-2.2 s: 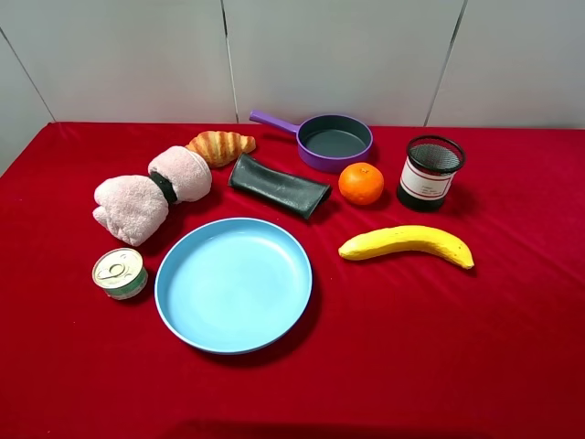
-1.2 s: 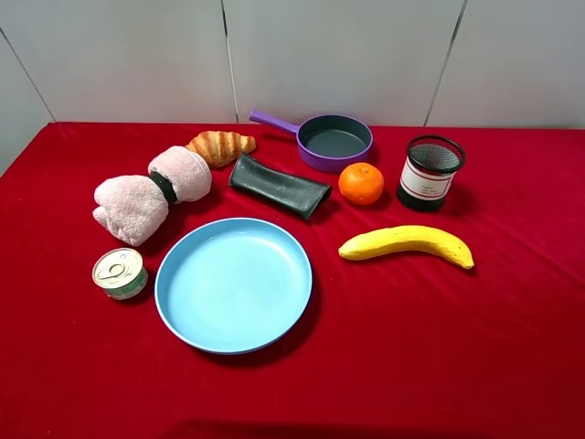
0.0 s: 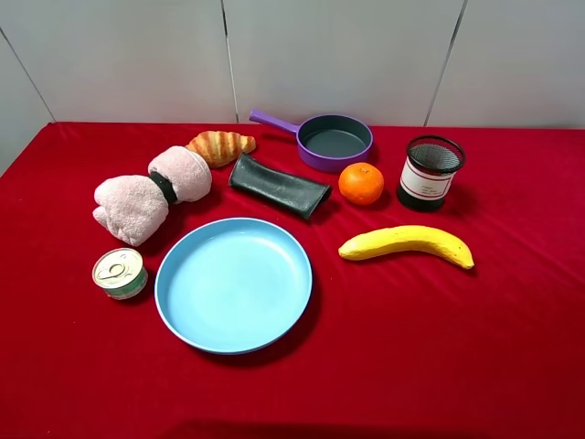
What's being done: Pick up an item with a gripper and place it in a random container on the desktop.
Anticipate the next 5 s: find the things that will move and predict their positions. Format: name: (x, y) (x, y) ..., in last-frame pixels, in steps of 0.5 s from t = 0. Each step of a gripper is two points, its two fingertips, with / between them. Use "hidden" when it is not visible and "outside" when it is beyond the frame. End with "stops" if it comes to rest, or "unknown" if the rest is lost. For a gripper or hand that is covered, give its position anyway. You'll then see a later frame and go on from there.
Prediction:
black robot gripper: outside outside outside outside outside outside outside (32, 230)/(16, 218) (77, 179)/(54, 153) (117, 160)/(92, 137) (142, 181)/(115, 158)

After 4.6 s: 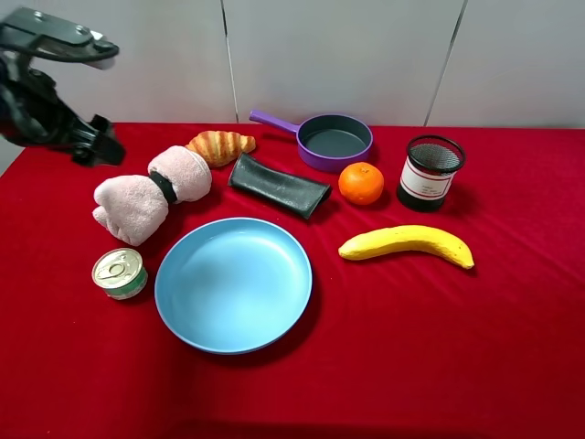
rolled pink towel with black band: (151, 194) (151, 194) (150, 194) (149, 194) (149, 194) (148, 194) (149, 195) (150, 196) (151, 198) (151, 180) (177, 165)
black robot gripper: (122, 158)/(97, 136) (144, 184)/(118, 160) (156, 206)/(128, 179) (158, 221)/(127, 193) (159, 228)/(125, 198) (159, 229)/(123, 199) (156, 228)/(126, 202) (153, 227)/(129, 205) (150, 225)/(132, 207) (149, 202)/(134, 184) (172, 186)/(158, 168)

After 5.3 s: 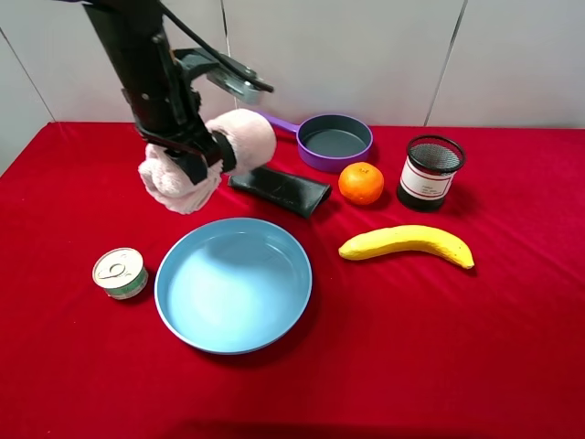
rolled pink towel with black band: (206, 160) (238, 184) (253, 199) (239, 209) (235, 231) (228, 248) (226, 256) (226, 256) (227, 257) (226, 263) (223, 278)
black robot gripper: (198, 182)/(185, 164) (228, 206)/(214, 187) (242, 224)/(227, 206) (227, 237)/(210, 219) (222, 259)/(205, 240) (216, 276)/(199, 257) (215, 285)/(197, 264) (218, 285)/(197, 263) (221, 287)/(195, 261) (224, 291)/(190, 258) (229, 301)/(181, 252)

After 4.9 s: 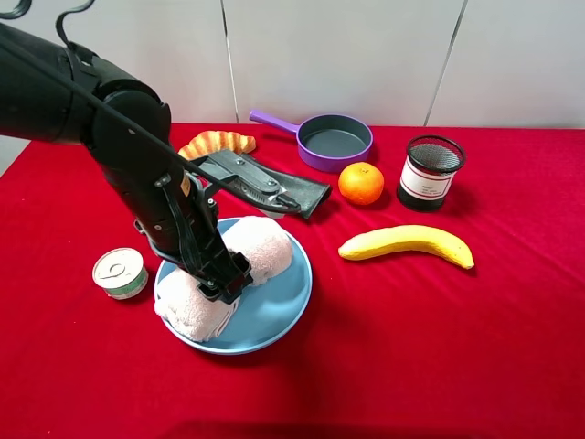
black robot gripper: (229, 300)/(181, 252) (229, 303)/(180, 251) (214, 299)/(161, 246) (186, 290)/(128, 239) (101, 349)/(45, 302) (28, 411)/(0, 368) (15, 395)/(0, 359) outside outside outside outside

